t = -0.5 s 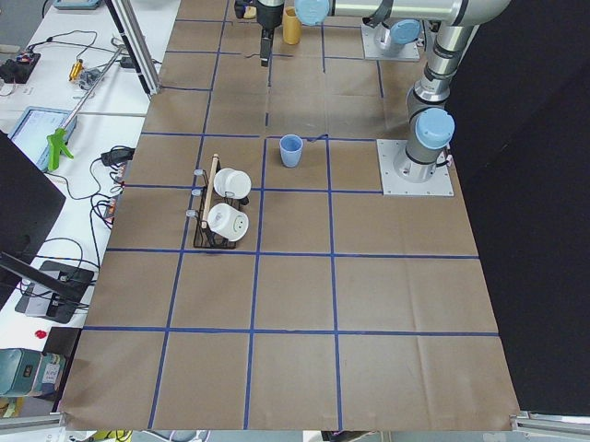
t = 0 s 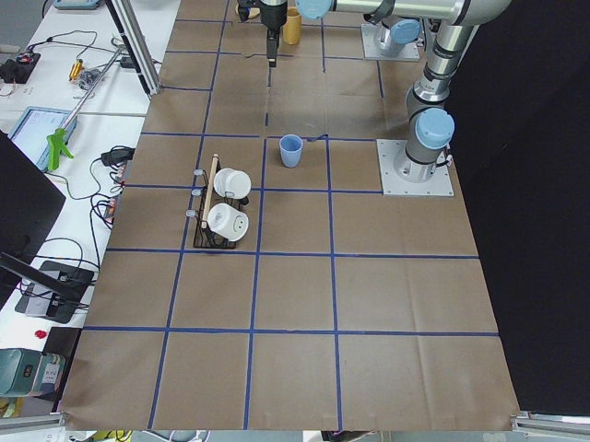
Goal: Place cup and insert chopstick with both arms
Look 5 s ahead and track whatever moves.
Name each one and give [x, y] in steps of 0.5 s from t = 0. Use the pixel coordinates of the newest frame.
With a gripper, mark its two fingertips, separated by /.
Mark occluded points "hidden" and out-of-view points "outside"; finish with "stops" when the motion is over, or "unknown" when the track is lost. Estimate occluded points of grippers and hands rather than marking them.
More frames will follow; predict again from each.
light blue cup: [291, 151] [291, 151] [291, 151] [291, 151] [291, 150] [291, 149] [286, 133] [275, 103] [271, 90] [270, 82] [269, 80]
robot's left gripper: [273, 67]/[276, 49] [274, 71]/[277, 53] [280, 102]/[280, 84] [289, 130]/[290, 112] [297, 142]/[297, 125] [295, 141]/[295, 134] [289, 132]/[289, 131] [277, 97]/[277, 96] [269, 71]/[269, 70] [272, 69]/[272, 68] [271, 71]/[270, 60]
robot's right gripper: outside outside outside outside outside outside outside outside [285, 4]/outside [278, 5]/outside [278, 6]/outside

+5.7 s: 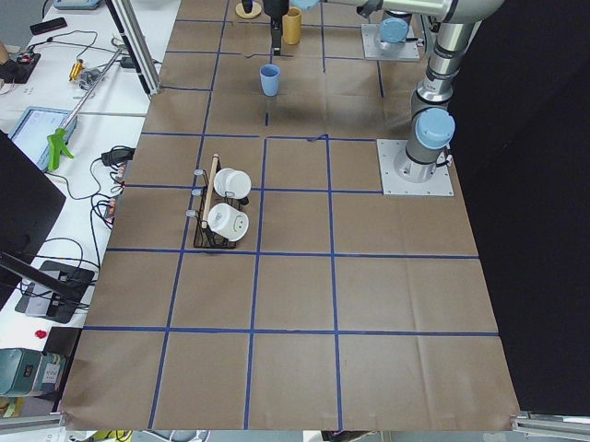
robot's left gripper: [276, 56]/[277, 39] [287, 64]/[288, 45] [289, 71]/[289, 52] stops
robot's right gripper: [278, 3]/[278, 2] outside outside outside [239, 15]/[239, 14] [243, 38]/[244, 37] [247, 45]/[248, 42] [246, 29]/[251, 17] outside outside outside

